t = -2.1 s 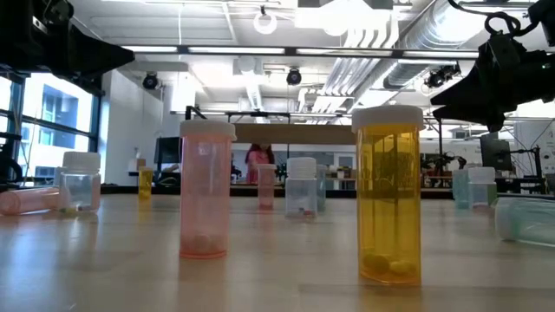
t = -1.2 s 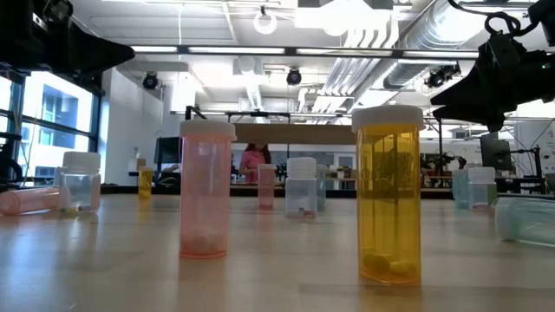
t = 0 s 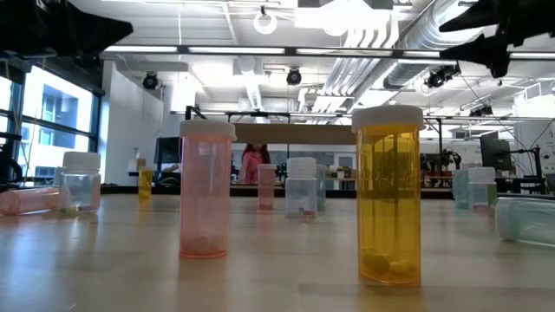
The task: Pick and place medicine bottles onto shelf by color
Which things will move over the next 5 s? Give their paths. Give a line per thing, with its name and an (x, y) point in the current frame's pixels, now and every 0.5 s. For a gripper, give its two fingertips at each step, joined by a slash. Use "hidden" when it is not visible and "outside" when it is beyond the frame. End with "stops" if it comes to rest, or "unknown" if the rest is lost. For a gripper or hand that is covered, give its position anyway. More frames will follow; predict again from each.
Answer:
clear square bottle with white cap: (482, 190) (482, 190) (482, 190) (482, 190) (482, 190) (483, 190) (473, 184) (439, 152) (395, 92) (358, 51) (352, 86)
robot's left gripper: (132, 26)/(132, 26) (133, 26)/(133, 26) (129, 11)/(129, 11) (128, 7)/(128, 7) (128, 9)/(128, 9) (128, 7)/(128, 7) (128, 8)/(128, 8) (130, 15)/(130, 15) (133, 26)/(133, 26) stops
robot's right gripper: (438, 34)/(439, 56) (454, 91)/(466, 107) (465, 121)/(484, 132) (472, 145)/(493, 150) (470, 168)/(495, 168) (471, 181)/(494, 177) (477, 183)/(489, 181) (410, 125)/(419, 131) (350, 44)/(358, 50) (366, 39)/(374, 43) (352, 81)/(361, 83)

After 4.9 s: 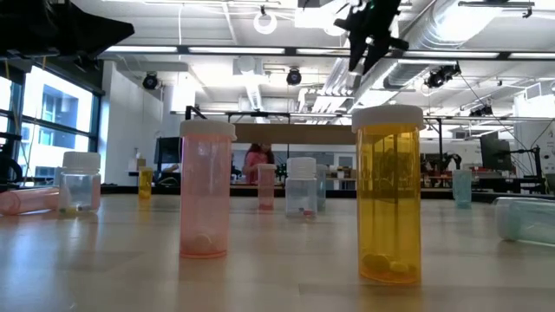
clear square bottle with white cap: (353, 80) (350, 112) (349, 115) (348, 118) stops
robot's left gripper: (133, 29)/(133, 29) (134, 29)/(134, 29) (134, 29)/(134, 29) (134, 30)/(134, 29) (134, 33)/(134, 33) (137, 41)/(134, 35) (137, 53)/(138, 45) (136, 46)/(142, 44) (160, 49)/(164, 44) (142, 100)/(153, 96) (142, 138)/(154, 136)
robot's right gripper: (353, 73)/(361, 76) (348, 107)/(356, 108) (344, 118)/(352, 118) (341, 118)/(353, 119) (341, 86)/(353, 89) (364, 50)/(374, 56) (369, 60)/(377, 70) (350, 49)/(356, 62) (352, 36)/(357, 50) stops

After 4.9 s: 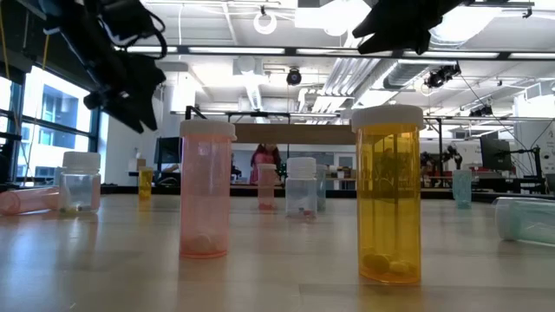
amber pill bottle: (145, 183) (145, 183) (145, 183) (145, 183) (145, 183) (154, 148) (188, 85) (227, 80) (226, 117) (229, 120) (230, 120)
robot's left gripper: (143, 133)/(154, 131) (140, 153)/(154, 153) (143, 165)/(157, 167) (142, 171)/(155, 174) (145, 173)/(152, 174) (151, 140)/(159, 141) (186, 76)/(193, 75) (224, 75)/(230, 74) (223, 111)/(229, 111) (226, 114)/(233, 113) (226, 110)/(237, 109)

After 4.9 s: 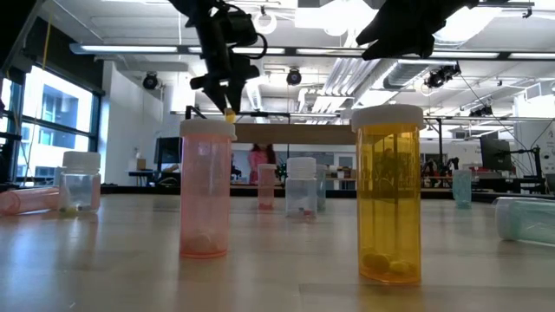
robot's left gripper: (225, 113)/(235, 113) (228, 85)/(238, 81) (235, 53)/(241, 46) (225, 76)/(228, 68) (214, 97)/(215, 89) (201, 105)/(202, 98) stops
robot's right gripper: (357, 43)/(362, 57) (357, 43)/(362, 57) (357, 43)/(362, 57) (358, 43)/(362, 56) (330, 49)/(336, 60) (290, 64)/(297, 73) (269, 110)/(272, 113) (260, 144)/(264, 145) (260, 164)/(264, 164) (262, 173)/(266, 173) (263, 172)/(264, 172)

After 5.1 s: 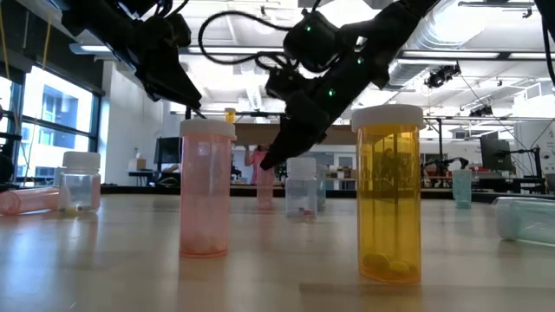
pink pill bottle: (265, 185) (265, 86) (289, 49) (304, 84) (311, 110) (314, 120) stops
robot's left gripper: (200, 107)/(201, 100) (200, 107)/(201, 100) (200, 107)/(201, 100) (200, 107)/(201, 100) (200, 107)/(201, 100) (200, 107)/(201, 100) (200, 107)/(201, 100) (197, 112)/(198, 105) (198, 120)/(200, 113) (210, 107)/(210, 99) (245, 112)/(244, 108)
robot's right gripper: (262, 165)/(264, 166) (266, 68)/(268, 71) (290, 39)/(294, 41) (313, 77)/(318, 79) (310, 103)/(314, 105) (311, 114)/(316, 115) (309, 113)/(318, 116) (311, 85)/(320, 91) (320, 62)/(325, 69) (339, 73)/(342, 78) (344, 69)/(348, 75)

